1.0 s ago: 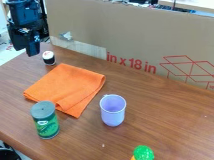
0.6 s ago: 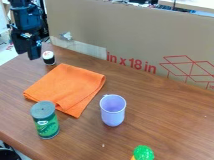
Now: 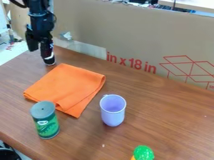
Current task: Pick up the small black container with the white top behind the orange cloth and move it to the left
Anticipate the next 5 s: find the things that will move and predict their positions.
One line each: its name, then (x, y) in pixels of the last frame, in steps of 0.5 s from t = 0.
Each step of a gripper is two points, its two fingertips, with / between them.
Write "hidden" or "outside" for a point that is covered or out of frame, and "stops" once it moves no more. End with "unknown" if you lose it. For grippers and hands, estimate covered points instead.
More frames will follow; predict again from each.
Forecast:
small black container with white top: (49, 58) (49, 58) (49, 58) (49, 57) (45, 54) (16, 56) hidden hidden hidden hidden hidden
black robot gripper: (33, 50)/(47, 57) (37, 47)/(50, 54) (40, 55)/(53, 61) (43, 60)/(55, 64) (41, 56)/(50, 59) (10, 60)/(21, 63) outside outside outside (0, 100)/(7, 107) (0, 75)/(11, 82)

